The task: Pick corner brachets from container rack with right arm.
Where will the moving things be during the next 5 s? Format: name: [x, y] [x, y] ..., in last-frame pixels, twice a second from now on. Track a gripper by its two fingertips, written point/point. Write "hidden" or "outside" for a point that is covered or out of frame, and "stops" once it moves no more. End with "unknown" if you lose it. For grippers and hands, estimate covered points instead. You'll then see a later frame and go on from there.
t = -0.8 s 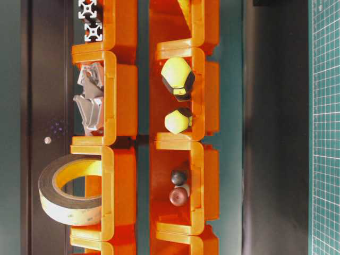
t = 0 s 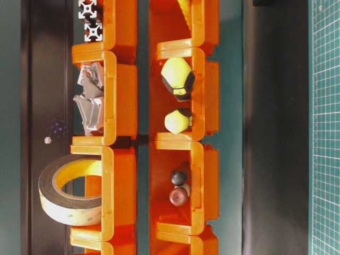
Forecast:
silver metal corner bracket: [88, 111] [88, 111] [88, 111] [88, 111] [86, 108] hidden hidden hidden hidden hidden [326, 117]
black robot gripper: outside [45, 64]/[47, 61] [63, 109]/[64, 107] [81, 107]/[80, 105] [83, 106]/[83, 103] outside outside outside outside outside [315, 107]/[304, 115]

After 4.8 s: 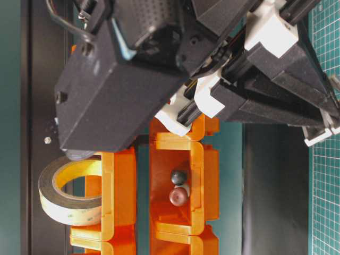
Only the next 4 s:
black robot gripper: [338, 115]/[325, 126] [275, 92]/[269, 96] [212, 69]/[214, 66] [149, 46]/[158, 36] outside outside outside outside outside

